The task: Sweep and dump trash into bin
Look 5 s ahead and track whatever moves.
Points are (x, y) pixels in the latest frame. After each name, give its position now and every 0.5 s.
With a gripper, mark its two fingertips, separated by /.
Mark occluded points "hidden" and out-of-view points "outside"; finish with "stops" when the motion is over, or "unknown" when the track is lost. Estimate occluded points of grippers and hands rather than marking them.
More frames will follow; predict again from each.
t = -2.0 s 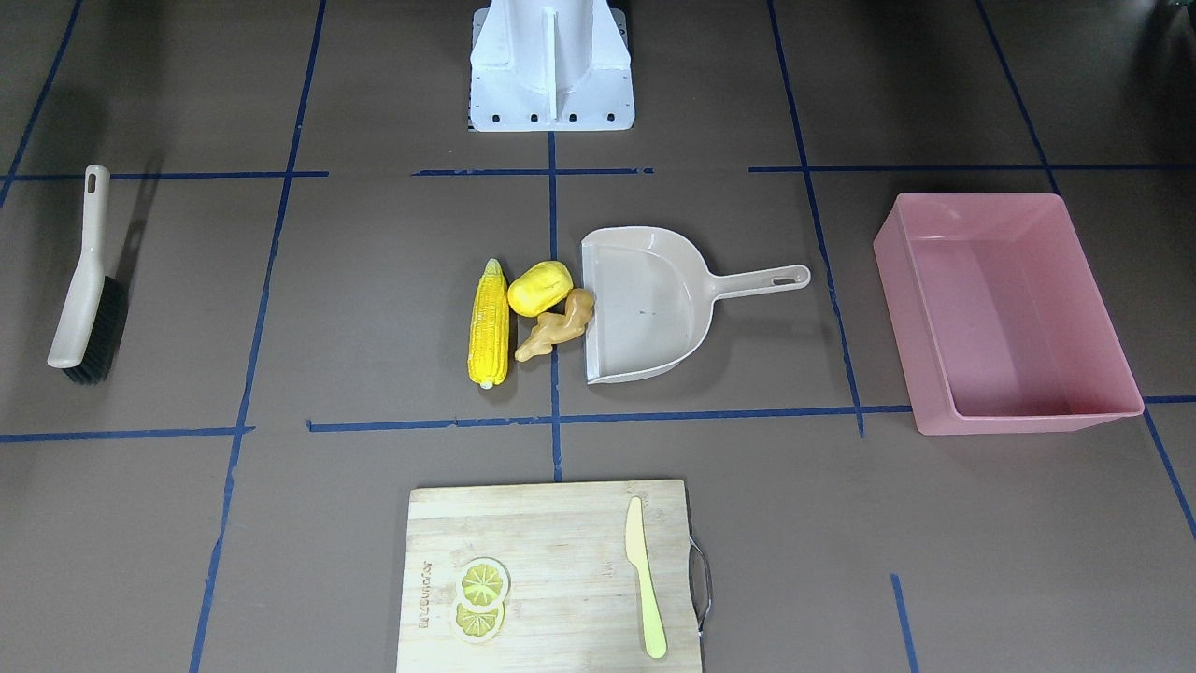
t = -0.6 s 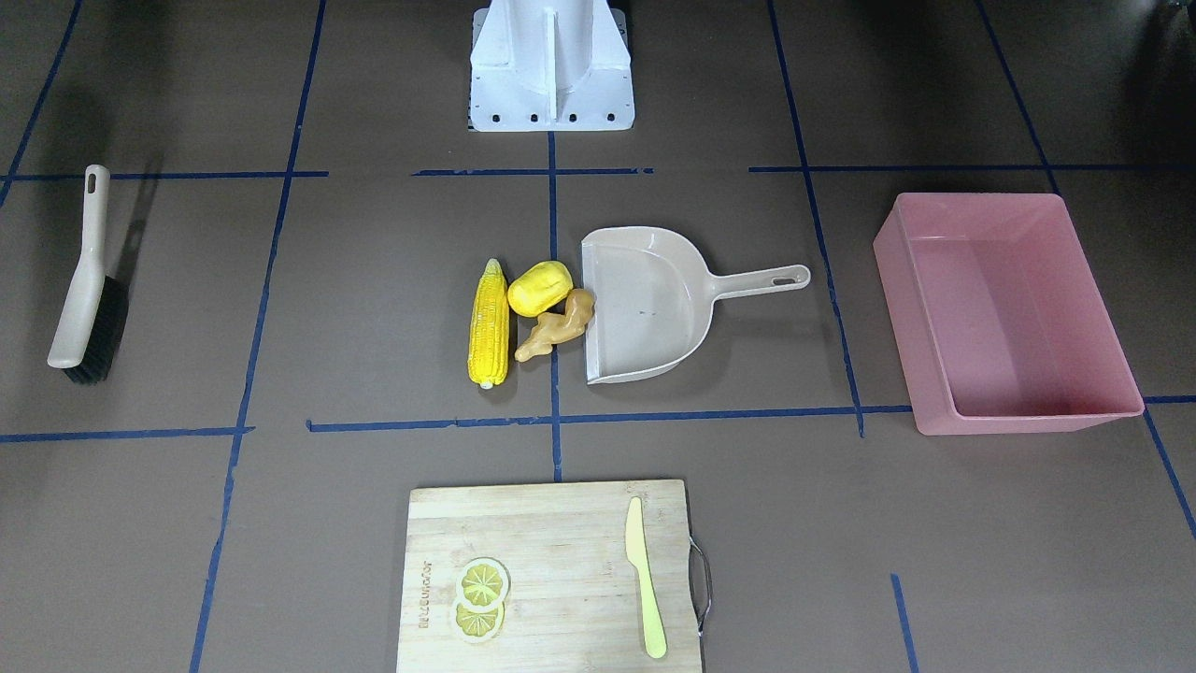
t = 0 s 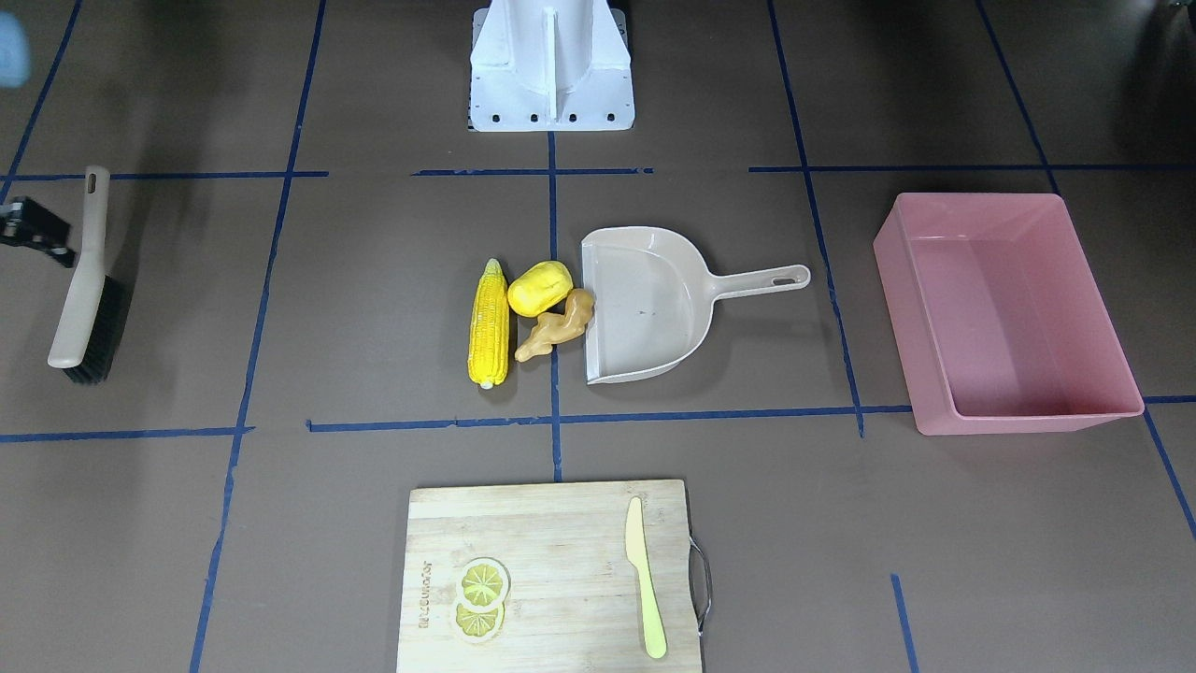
white brush with black bristles: (88, 293) (88, 293) (92, 292) (104, 288) (143, 290) (198, 297) (309, 300) (344, 294) (354, 290) (364, 286) (373, 286)
robot's left gripper: outside outside/(1188, 268) outside/(1168, 271) outside/(1141, 281) (1047, 341)/(983, 296) (847, 333)/(801, 279) (775, 308)/(745, 252) (764, 305)/(738, 249) (760, 307)/(740, 251) (757, 314)/(745, 263) (751, 304)/(746, 281)
robot's right gripper: (66, 265)/outside (124, 239)/(54, 243) (151, 227)/(91, 230) (139, 221)/(118, 222) (169, 213)/(152, 216) (252, 219)/(234, 224) (323, 222)/(304, 227) (354, 217)/(335, 221) (371, 209)/(353, 213) (379, 208)/(360, 212) (381, 211)/(363, 214)

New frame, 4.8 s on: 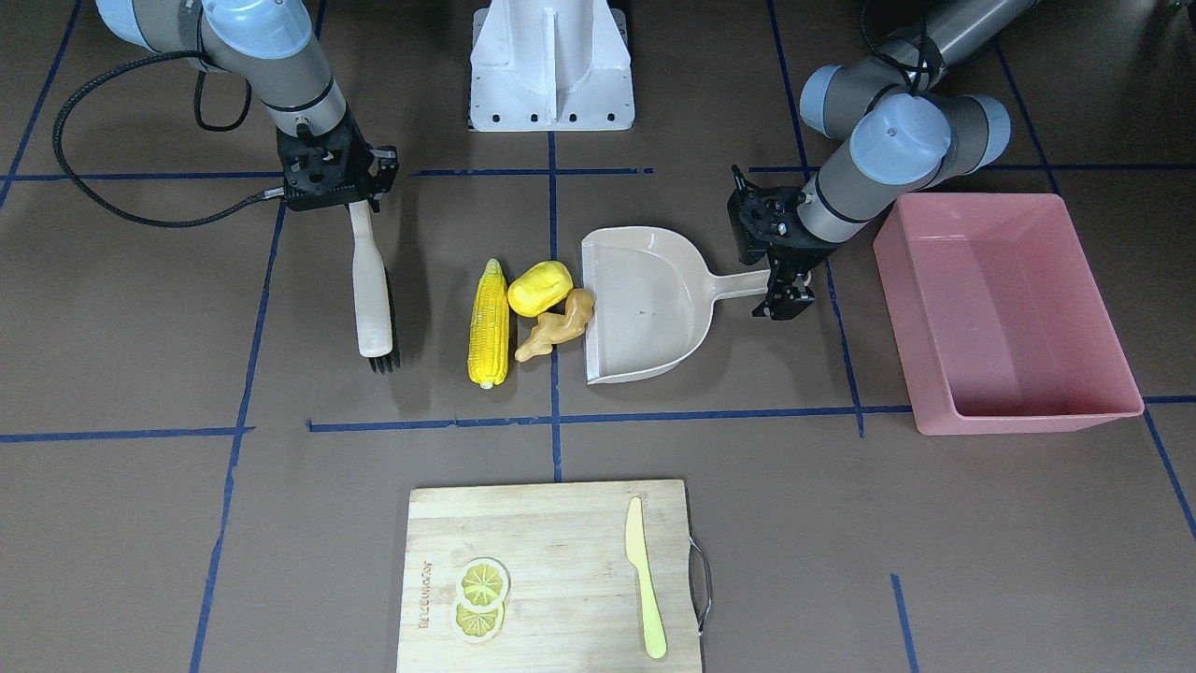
white brush with black bristles: (370, 284) (377, 288) (383, 292) (396, 292) (417, 289) (438, 286) (459, 284) (471, 283) (476, 286) (480, 288) (422, 295)
white dustpan: (660, 303) (659, 307) (658, 312) (654, 316) (646, 320) (638, 323) (614, 312) (595, 307) (583, 309) (570, 310) (567, 317)
yellow corn cob: (490, 327) (490, 327) (490, 327) (489, 327) (487, 327) (486, 327) (498, 328) (511, 328) (524, 327) (536, 325) (538, 334)
tan ginger root: (557, 325) (556, 326) (555, 327) (554, 327) (553, 326) (551, 325) (553, 315) (562, 311) (579, 313) (596, 314) (598, 317)
robot's left gripper: (756, 312)/(745, 268) (748, 304)/(743, 285) (748, 309)/(743, 290) (752, 315)/(746, 296) (751, 318)/(746, 299) (733, 321)/(728, 302) (704, 311)/(699, 293) (680, 304)/(675, 286) (665, 304)/(660, 286) stops
robot's right gripper: (381, 210)/(362, 214) (381, 212)/(362, 215) (395, 223)/(376, 225) (408, 215)/(391, 216) (431, 204)/(413, 205) (455, 207)/(438, 209) (478, 207)/(461, 209) (494, 203)/(477, 205) (508, 204)/(490, 206) (505, 208)/(487, 210) (435, 203)/(416, 204)

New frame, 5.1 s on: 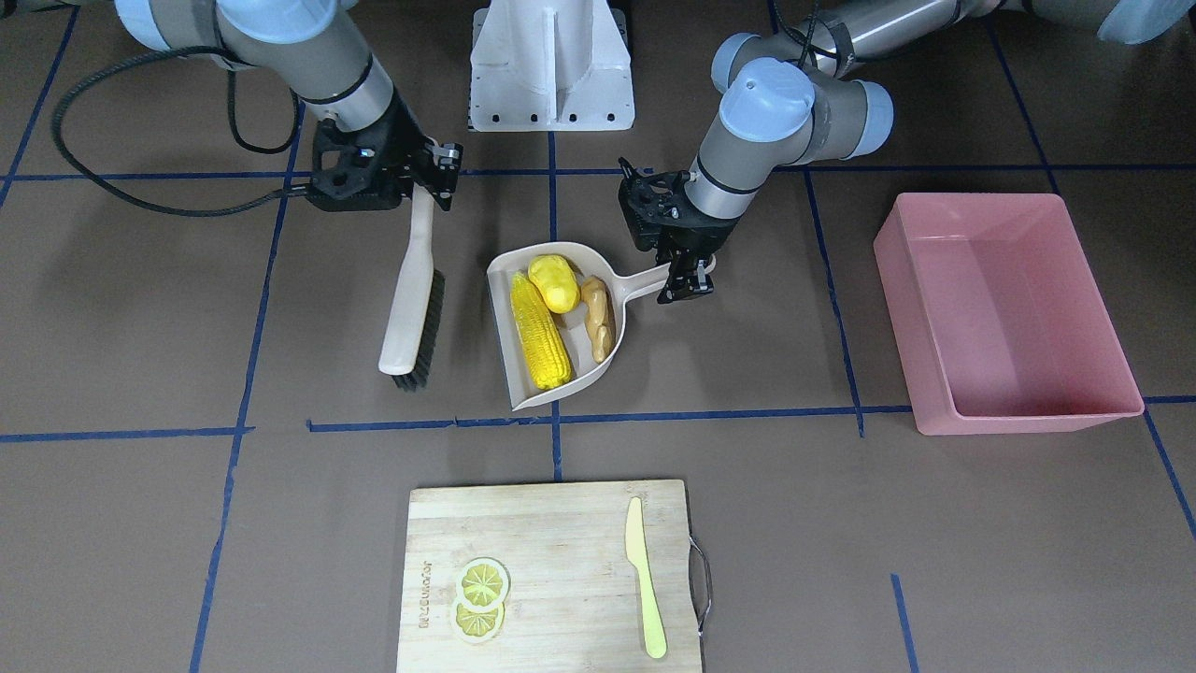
white brush with black bristles: (415, 295) (355, 302) (299, 317) (246, 337) (238, 342) (234, 347) (232, 351) (231, 354) (230, 357) (220, 366) (202, 380)
white dustpan: (566, 318) (558, 315) (665, 320) (850, 330) (959, 317) (1061, 301) (1131, 294) (1146, 301) (1161, 307) (1090, 307) (951, 300)
yellow corn cob: (538, 335) (533, 333) (636, 340) (813, 352) (926, 337) (1032, 320) (1079, 316) (1026, 337) (973, 357) (949, 366) (949, 366)
yellow potato: (553, 282) (544, 277) (637, 277) (800, 282) (910, 270) (1015, 257) (1067, 254) (1034, 269) (1000, 283) (985, 290) (985, 290)
tan ginger root: (598, 318) (595, 312) (699, 312) (877, 314) (990, 301) (1096, 286) (1140, 290) (1079, 324) (1019, 359) (992, 374) (992, 374)
robot's left gripper: (662, 302)/(654, 284) (656, 291)/(647, 272) (716, 286)/(703, 266) (932, 270)/(911, 248) (1144, 232)/(1121, 211) outside outside outside outside outside (1090, 270)/(1073, 244)
robot's right gripper: (425, 202)/(406, 202) (392, 207)/(372, 206) (349, 225)/(329, 224) (297, 242)/(277, 242) (289, 250)/(269, 249) (286, 257)/(265, 255) (284, 260)/(264, 259) (283, 268)/(263, 266) (282, 271)/(262, 269) (285, 273)/(266, 271) (274, 285)/(253, 283)

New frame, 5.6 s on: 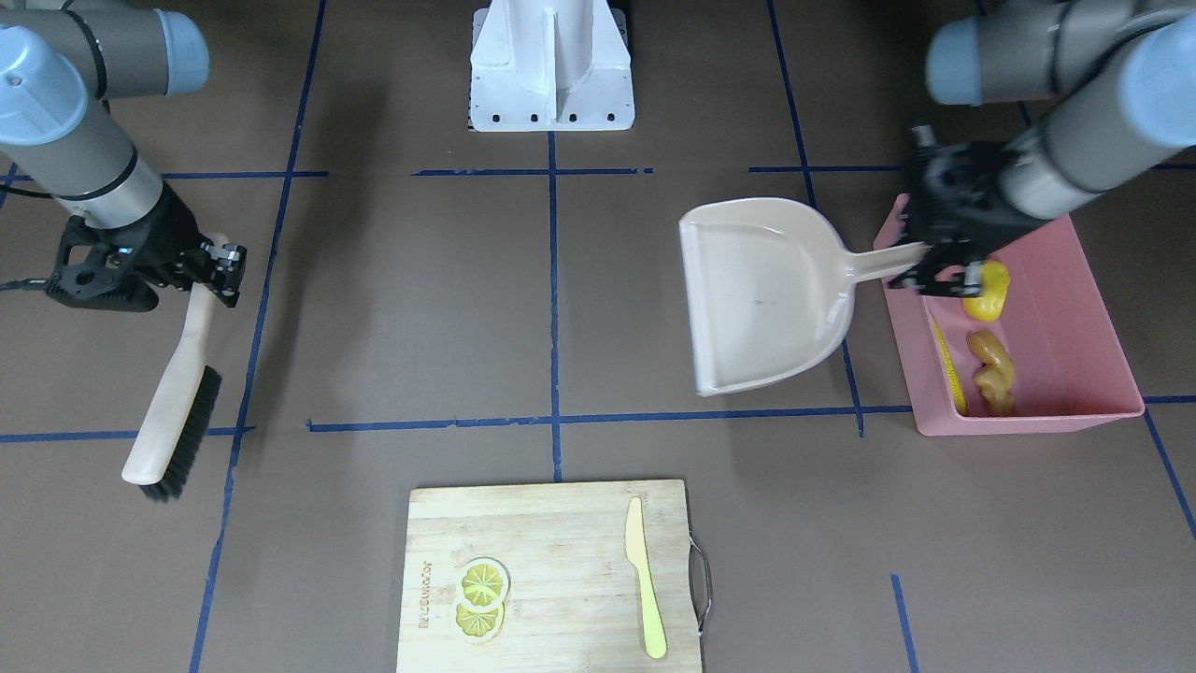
white brush with black bristles: (179, 396) (159, 415) (158, 417) (159, 417) (134, 394) (100, 357) (71, 319) (57, 301) (58, 301) (70, 298) (77, 297)
white dustpan: (777, 292) (653, 305) (633, 304) (628, 300) (631, 303) stops
robot's left gripper: (803, 293)/(800, 270) (736, 307)/(733, 286) (718, 296)/(715, 276) (720, 302)/(717, 282) (734, 309)/(730, 282) (863, 333)/(835, 273) (1027, 332)/(969, 278) (1112, 297)/(1033, 273) (1133, 278)/(1057, 263) (1146, 276)/(1069, 262) outside/(1156, 251)
robot's right gripper: (217, 318)/(196, 316) (213, 322)/(192, 321) (216, 322)/(195, 321) (217, 322)/(196, 321) (203, 313)/(182, 312) (139, 259)/(118, 257) (112, 228)/(93, 228) (105, 225)/(87, 225) (103, 226)/(85, 226) (110, 225)/(76, 226) (40, 227)/outside

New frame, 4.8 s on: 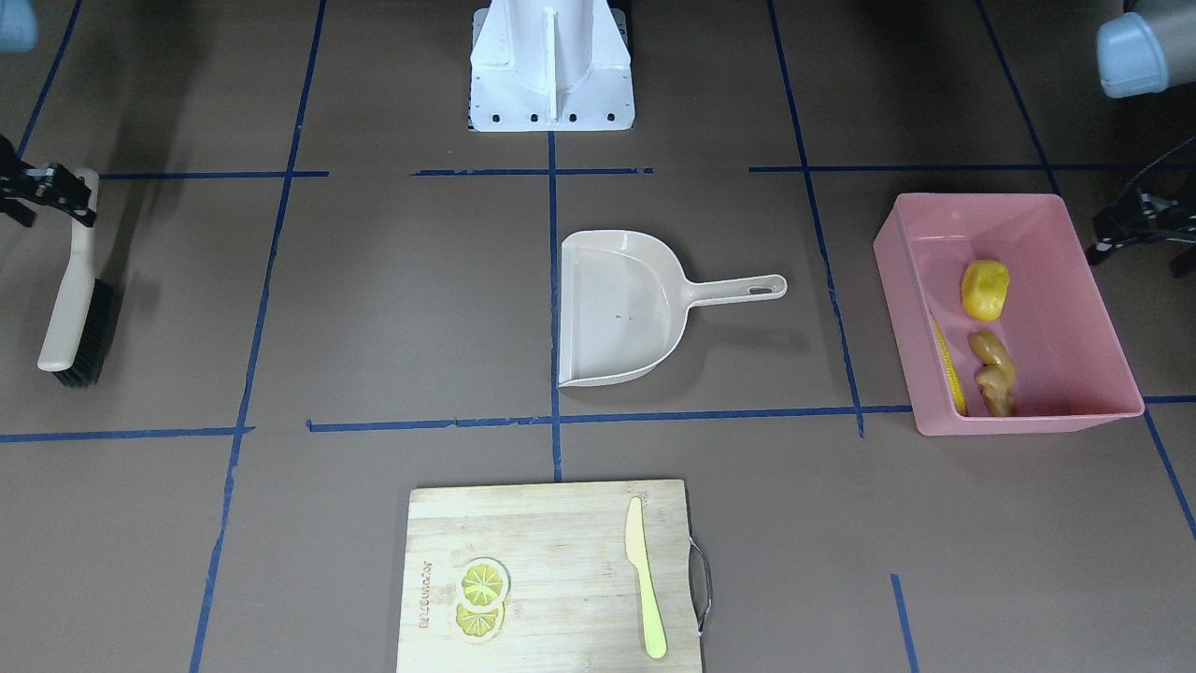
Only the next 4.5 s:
robot's left gripper: (1185, 266)/(1107, 258) outside outside outside outside outside outside outside stops
robot's right gripper: (88, 224)/(29, 224) outside outside outside stops

